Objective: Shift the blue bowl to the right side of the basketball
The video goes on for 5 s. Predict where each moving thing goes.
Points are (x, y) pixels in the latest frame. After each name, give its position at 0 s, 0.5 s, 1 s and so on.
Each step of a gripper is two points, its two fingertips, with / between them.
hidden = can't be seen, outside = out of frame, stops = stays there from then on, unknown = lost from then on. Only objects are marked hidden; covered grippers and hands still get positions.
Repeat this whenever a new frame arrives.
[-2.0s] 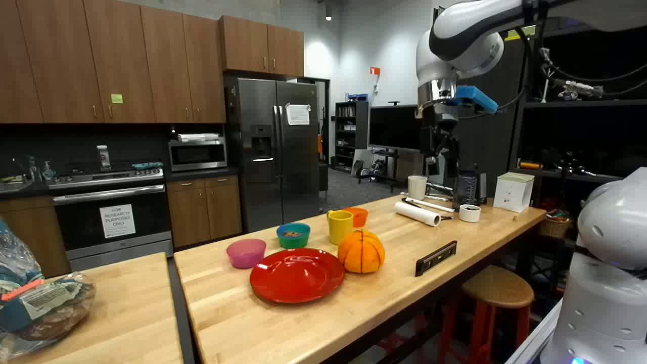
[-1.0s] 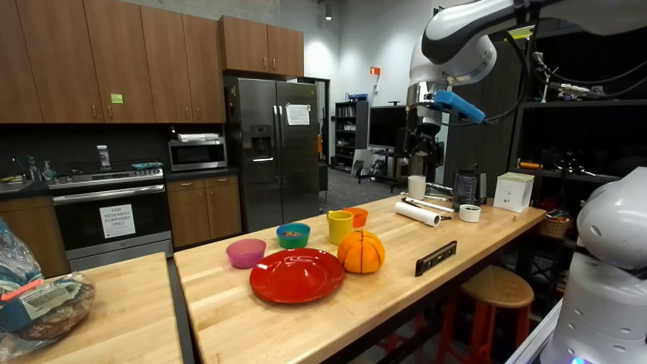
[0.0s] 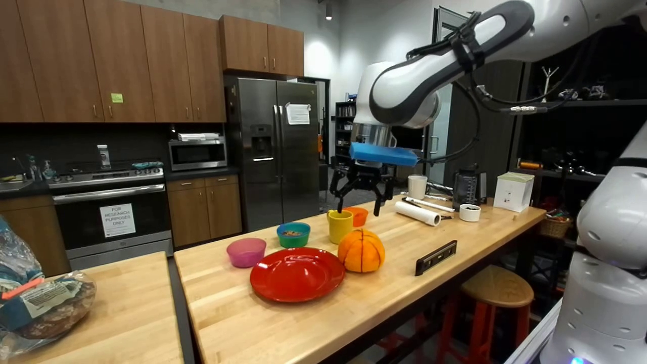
gripper: (374, 218)/(340, 215) (352, 233)/(319, 229) (347, 235)/(314, 231) (347, 236)/(314, 232) (334, 233)/(304, 227) (326, 232)/(300, 227) (320, 237)/(296, 233) (315, 242)/(300, 239) (313, 237)/(293, 232) (312, 236)/(292, 231) (310, 241)/(297, 237)

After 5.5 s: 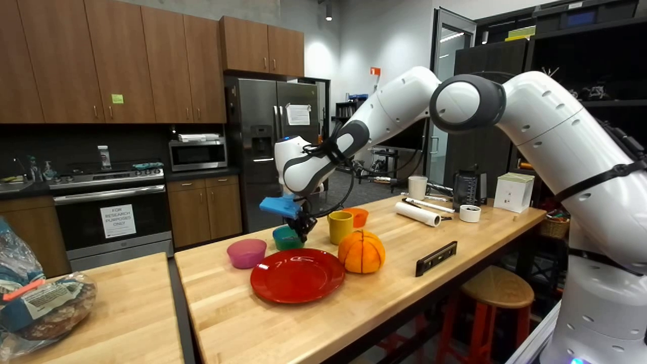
blue-green bowl: (289, 238) (290, 232) (292, 224) (305, 210) (332, 204) (362, 209) (372, 219) (381, 230) (389, 241) stops
gripper: (305, 241)/(302, 240) (302, 236)/(301, 235) (307, 226)/(305, 225) (320, 210)/(318, 209) (348, 205)/(347, 205) (377, 211)/(375, 210) (392, 224)/(390, 223) (398, 234)/(396, 233) (403, 242)/(402, 241) (400, 247)/(396, 245) (396, 241)/(383, 231)

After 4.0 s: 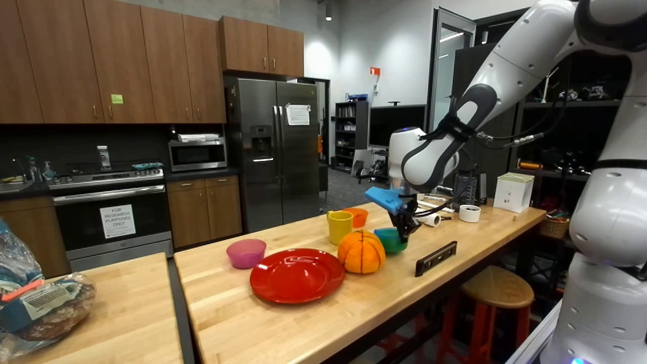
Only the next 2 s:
gripper: (403, 242)/(402, 241) (400, 247)/(396, 245) (396, 241)/(383, 231) (386, 226)/(364, 214) (376, 216)/(348, 209)

